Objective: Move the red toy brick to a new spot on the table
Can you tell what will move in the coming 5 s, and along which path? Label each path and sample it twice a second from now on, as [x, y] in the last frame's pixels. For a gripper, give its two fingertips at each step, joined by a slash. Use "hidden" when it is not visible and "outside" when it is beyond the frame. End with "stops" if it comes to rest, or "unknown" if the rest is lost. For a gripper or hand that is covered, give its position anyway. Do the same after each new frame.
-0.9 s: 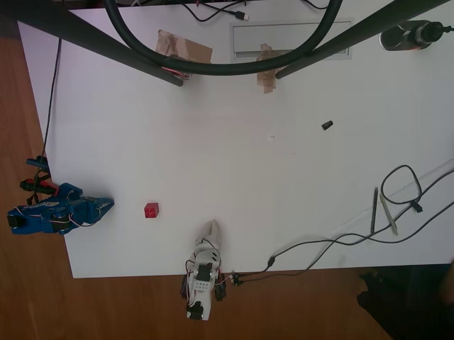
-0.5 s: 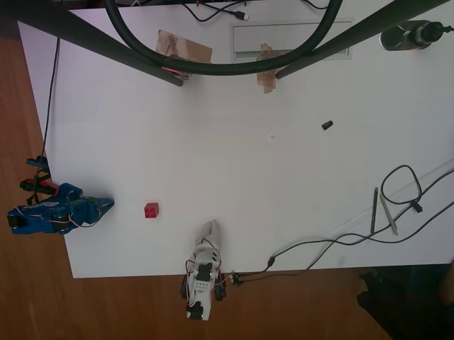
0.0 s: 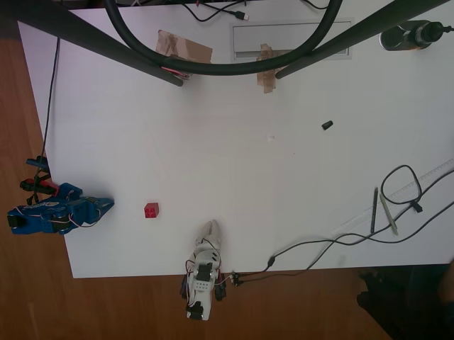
red toy brick: [151, 210] [151, 210] [151, 210] [151, 210] [151, 210] [151, 210] [151, 211] [151, 212] [150, 214] [135, 228] [115, 245]
gripper: [116, 201]/[116, 201] [116, 201]/[116, 201] [116, 201]/[116, 201] [122, 208]/[123, 203] [140, 218]/[141, 205] [149, 216]/[149, 202] [155, 220]/[155, 205] [153, 217]/[153, 203] [152, 217]/[153, 210] [137, 260]/[141, 255] [99, 279]/[105, 278]

